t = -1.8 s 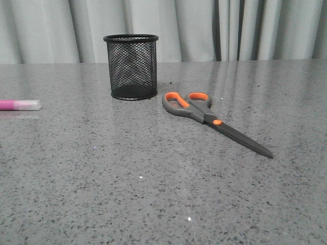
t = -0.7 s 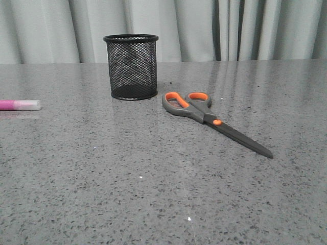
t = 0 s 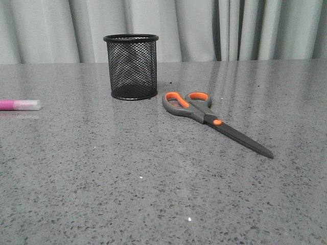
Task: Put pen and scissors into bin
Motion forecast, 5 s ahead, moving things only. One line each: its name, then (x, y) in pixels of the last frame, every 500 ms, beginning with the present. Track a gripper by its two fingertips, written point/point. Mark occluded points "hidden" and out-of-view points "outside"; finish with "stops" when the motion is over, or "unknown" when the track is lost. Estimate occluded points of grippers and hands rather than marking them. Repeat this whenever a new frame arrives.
pink pen with clear cap: (4, 105) (4, 105) (4, 105) (4, 105) (4, 105) (4, 105) (4, 105) (10, 87) (51, 3) (100, 8) (139, 17)
robot's left gripper: outside outside outside outside outside (24, 122)/(21, 138) (34, 126)/(27, 139) (30, 131)/(28, 133) outside (167, 3)/(170, 2) (164, 25)/(171, 25)

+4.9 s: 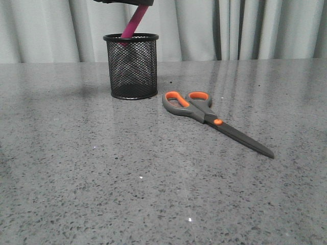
pink pen with clear cap: (139, 13) (138, 35) (136, 57) stops
grey and orange scissors: (211, 119) (211, 119) (211, 119) (211, 119) (211, 119) (211, 119) (212, 118) (209, 47) (163, 0) (132, 10) (128, 27)
robot's left gripper: (166, 23)/(170, 23) (160, 2)/(167, 2) outside outside outside outside outside outside outside stops
robot's right gripper: outside outside outside (269, 56)/(300, 55) (192, 86)/(222, 83) (187, 116)/(215, 108) (192, 120)/(208, 115) (187, 55)/(199, 53) outside outside (110, 23)/(122, 22)

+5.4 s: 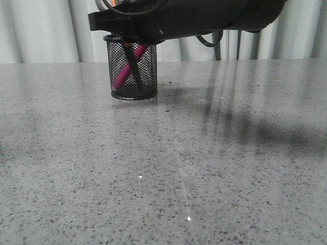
robot's right gripper: (113, 29)/(125, 28) (106, 2)/(132, 2) outside outside stops

